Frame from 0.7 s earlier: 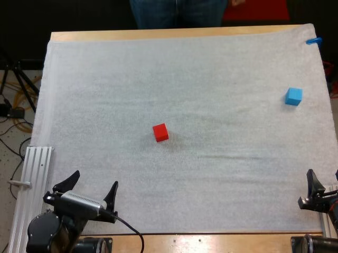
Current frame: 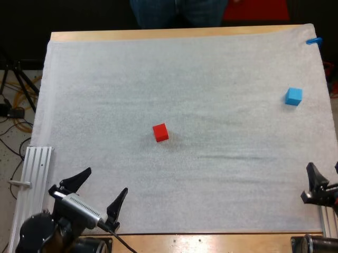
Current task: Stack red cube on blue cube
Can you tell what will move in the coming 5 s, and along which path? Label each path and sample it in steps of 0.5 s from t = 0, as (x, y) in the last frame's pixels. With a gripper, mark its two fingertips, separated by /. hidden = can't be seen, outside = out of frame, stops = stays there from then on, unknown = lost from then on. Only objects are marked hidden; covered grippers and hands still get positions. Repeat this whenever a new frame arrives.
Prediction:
red cube: (161, 132) (161, 132) (161, 132) (161, 132) (161, 132) hidden hidden hidden hidden hidden (301, 83)
robot's left gripper: (91, 173)/(124, 190) (108, 164)/(136, 192) stops
robot's right gripper: (310, 167)/outside (289, 146)/(314, 132) (235, 126)/(255, 106) (176, 122)/(195, 98) (149, 121)/(168, 101) (151, 139)/(167, 120) (153, 126)/(163, 116) (191, 79)/(204, 69) (264, 60)/(280, 55) (310, 64)/(328, 62) (300, 82)/(316, 81)

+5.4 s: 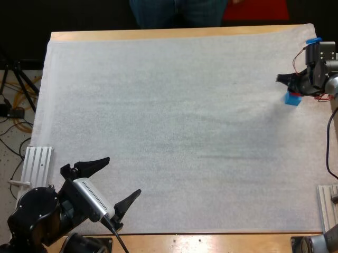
robot's left gripper: (109, 163)/(137, 190) (109, 163)/(137, 190) (109, 163)/(137, 190) (109, 162)/(137, 189) (103, 134)/(136, 156) (68, 87)/(106, 98) (60, 86)/(101, 96) (65, 122)/(106, 135) (66, 186)/(106, 204) (81, 197)/(115, 211) (87, 173)/(120, 186)
robot's right gripper: (295, 86)/(310, 85) (296, 88)/(311, 87) (293, 88)/(312, 86) (298, 71)/(319, 69) (305, 58)/(329, 53) (310, 57)/(335, 50) (329, 61)/outside (331, 126)/outside (335, 175)/outside (329, 182)/outside (318, 179)/outside

